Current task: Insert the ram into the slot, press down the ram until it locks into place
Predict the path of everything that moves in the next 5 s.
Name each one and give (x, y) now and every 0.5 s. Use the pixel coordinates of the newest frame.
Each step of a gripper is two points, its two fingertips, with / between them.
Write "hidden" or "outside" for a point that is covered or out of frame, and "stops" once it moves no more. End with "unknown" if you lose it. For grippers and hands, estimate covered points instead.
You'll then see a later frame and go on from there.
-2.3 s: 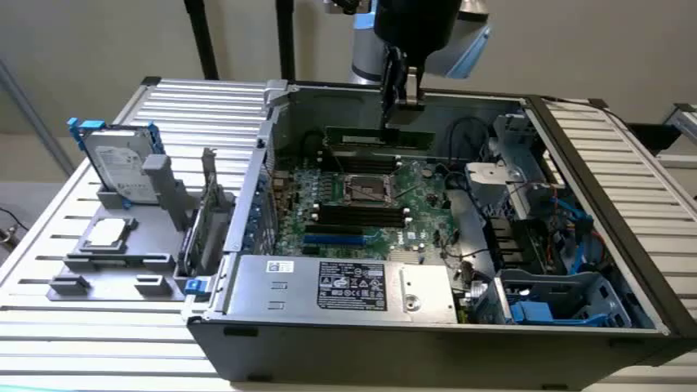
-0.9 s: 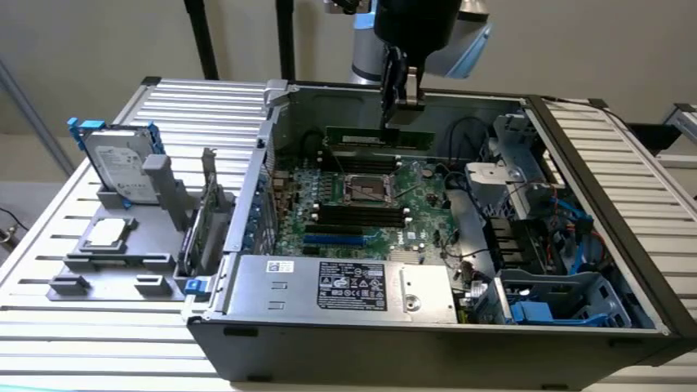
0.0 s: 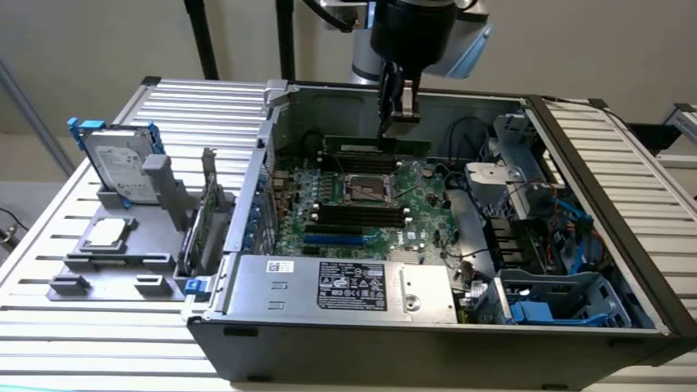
green RAM stick: (377, 147) (375, 152) (373, 158) (370, 163) (368, 168) (367, 171) (367, 174) (366, 178) (366, 182) (365, 186) (364, 191)
gripper: (382, 149)/(382, 151) (380, 155)/(380, 156) (378, 160)/(378, 162) (375, 165)/(375, 167) (373, 170)/(373, 172) (372, 174)/(372, 175) (371, 177)/(371, 178) (370, 180)/(370, 182) (369, 185)/(369, 187) (369, 190)/(369, 191) (368, 194)/(368, 196)

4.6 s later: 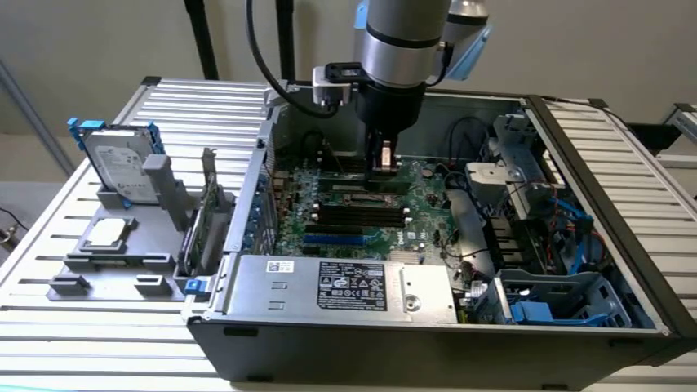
green RAM stick: (365, 187) (364, 192) (364, 197) (363, 203) (363, 205) (362, 206) (362, 208) stops
gripper: (368, 191)/(369, 192) (368, 195)/(368, 197) (367, 201)/(368, 202) (367, 206)/(367, 207) (367, 208)/(367, 209) (367, 209)/(367, 211) (366, 212)/(367, 213) stops

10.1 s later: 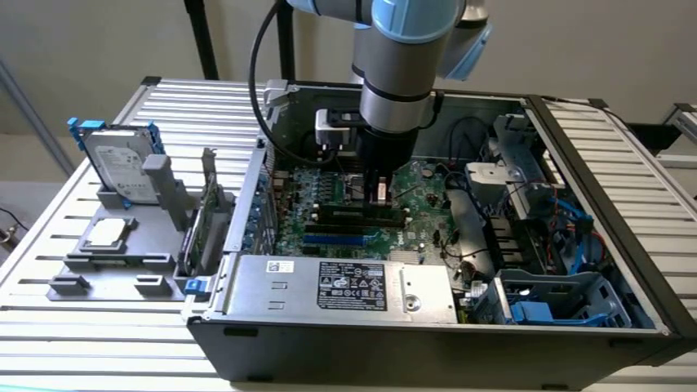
gripper: (367, 218)/(367, 220) (367, 219)/(367, 220) (367, 218)/(367, 221) (367, 212)/(368, 220) stops

